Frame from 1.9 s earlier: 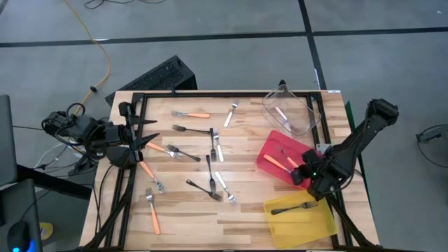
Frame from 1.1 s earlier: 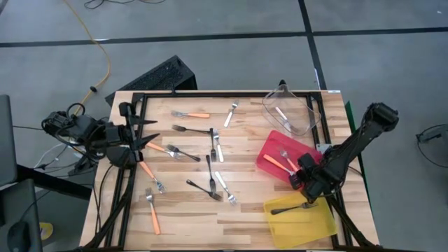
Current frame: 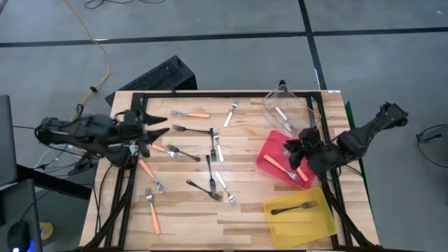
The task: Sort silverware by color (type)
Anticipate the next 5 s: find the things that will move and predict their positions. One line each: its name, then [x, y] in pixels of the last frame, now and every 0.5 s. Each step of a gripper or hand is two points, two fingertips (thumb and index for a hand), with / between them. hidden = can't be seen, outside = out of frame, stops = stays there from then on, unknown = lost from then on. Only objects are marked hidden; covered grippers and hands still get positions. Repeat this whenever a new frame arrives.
white-handled fork: [225, 188] [225, 188] [225, 188] [225, 188] [225, 188] [226, 188] [227, 187] [224, 174] [221, 158] [228, 159] [233, 160]
robot's left gripper: [169, 119]/[171, 127] [198, 121]/[201, 128] [217, 147]/[216, 155] [223, 171]/[218, 179] [229, 177]/[222, 183] [225, 179]/[219, 185] [220, 181]/[219, 182] [223, 175]/[222, 176] [227, 155]/[227, 155] [229, 160]/[229, 165] [229, 158]/[229, 166]
robot's right gripper: [283, 145]/[286, 141] [276, 132]/[280, 128] [269, 141]/[274, 135] [267, 145]/[271, 139] [267, 147]/[271, 140] [267, 147]/[271, 141] [267, 147]/[271, 141] [266, 147]/[270, 141] [264, 143]/[269, 137] stops

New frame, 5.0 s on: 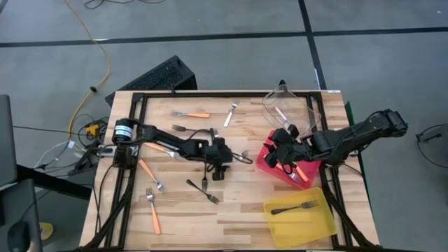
white-handled fork: [233, 160] [232, 161] [231, 159] [232, 149] [223, 130] [214, 130] [212, 128] [211, 125] [211, 122] [211, 119] [211, 117]
robot's left gripper: [229, 158]/[229, 166] [227, 162]/[227, 165] [226, 161]/[226, 162] [228, 148]/[228, 149] [222, 130]/[223, 131] [214, 129]/[214, 130] [212, 127]/[213, 129] [212, 126]/[212, 127] [211, 125]/[212, 126] [210, 118]/[211, 119] [210, 118]/[211, 119]
robot's right gripper: [264, 144]/[268, 138] [263, 144]/[268, 138] [263, 145]/[268, 139] [266, 146]/[271, 139] [267, 151]/[272, 145] [244, 144]/[250, 139] [221, 135]/[225, 127] [220, 128]/[226, 118] [221, 123]/[226, 113] [221, 120]/[226, 110] [208, 117]/[213, 107]

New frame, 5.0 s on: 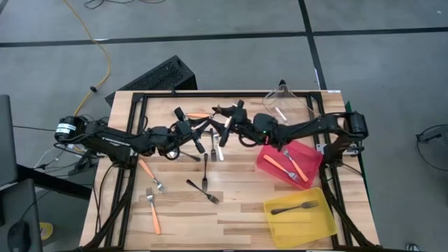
white-handled fork: [211, 117] [209, 115] [209, 115] [218, 115] [253, 109] [284, 115] [289, 118] stops
robot's left gripper: [210, 118]/[211, 119] [208, 116]/[209, 118] [209, 117]/[210, 118] [210, 119]/[211, 121] [213, 127]/[215, 132] [216, 132]/[217, 137] [217, 136]/[218, 141] [216, 134]/[217, 139] [206, 135]/[207, 141] [203, 140]/[203, 146] [195, 157]/[195, 163]
robot's right gripper: [208, 117]/[213, 107] [212, 110]/[219, 102] [213, 109]/[214, 107] [216, 107]/[217, 107] [257, 98]/[257, 98] [286, 100]/[286, 100] [287, 110]/[287, 110] [282, 108]/[287, 106] [278, 98]/[283, 95] [276, 107]/[279, 102] [270, 123]/[272, 117]

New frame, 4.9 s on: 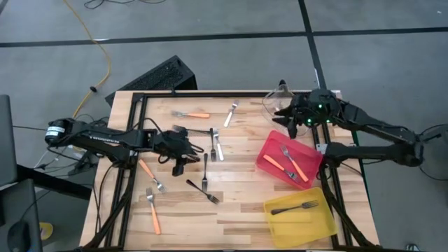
human hand: outside outside outside outside outside outside [383, 110]/[384, 116] [359, 70]/[361, 76] [335, 29]/[337, 36] outside outside
robot's left gripper: [197, 155]/[197, 161] [192, 172]/[191, 178] [176, 185]/[177, 191] [166, 192]/[167, 197] [159, 205]/[157, 211] [162, 209]/[156, 215] [161, 210]/[152, 218] [161, 208]/[152, 216] [160, 212]/[150, 218] [161, 216]/[152, 221] [159, 219]/[157, 220]
robot's right gripper: [272, 120]/[274, 114] [265, 131]/[267, 125] [261, 134]/[263, 128] stops

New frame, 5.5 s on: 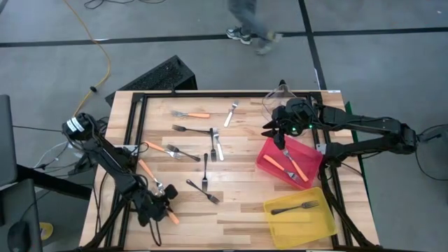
orange-handled fork: [165, 208] [169, 204] [179, 167] [187, 161] [184, 152] [187, 150] [188, 148] [187, 145] [184, 142] [187, 143] [190, 143]
robot's left gripper: [172, 212]/[171, 214] [178, 206]/[176, 208] [186, 164]/[187, 167] [195, 160]/[195, 162] [191, 147]/[191, 150] [195, 147]/[195, 150] [193, 144]/[193, 147] [193, 141]/[193, 144] [189, 140]/[188, 143] [190, 141]/[190, 145] [194, 140]/[194, 142]
robot's right gripper: [261, 135]/[262, 128] [260, 134]/[262, 128] [245, 127]/[246, 120] [222, 135]/[222, 126] [221, 142]/[220, 133] [218, 145]/[216, 136] [218, 137]/[217, 128] [217, 134]/[217, 123] [220, 137]/[217, 124] [217, 136]/[216, 123] [216, 135]/[216, 122]

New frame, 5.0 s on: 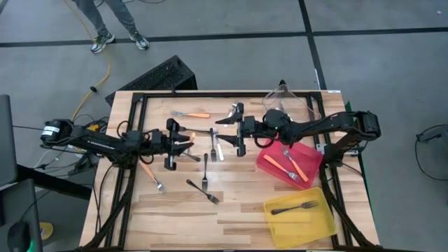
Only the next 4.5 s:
orange-handled fork: [190, 143] [194, 143] [196, 142] [197, 142] [202, 141] [212, 138] [223, 134] [255, 144] [287, 154] [287, 161]
robot's left gripper: [194, 140]/[194, 142] [200, 141]/[200, 144] [201, 137]/[201, 140] [201, 138]/[202, 141] [201, 138]/[202, 142] [202, 136]/[203, 146] stops
robot's right gripper: [216, 135]/[216, 122] [215, 135]/[216, 120] [201, 147]/[202, 128] [194, 145]/[195, 130] [195, 140]/[195, 135] [198, 136]/[199, 132] [216, 131]/[217, 127] [256, 131]/[258, 127] [276, 144]/[278, 141] [276, 155]/[278, 153]

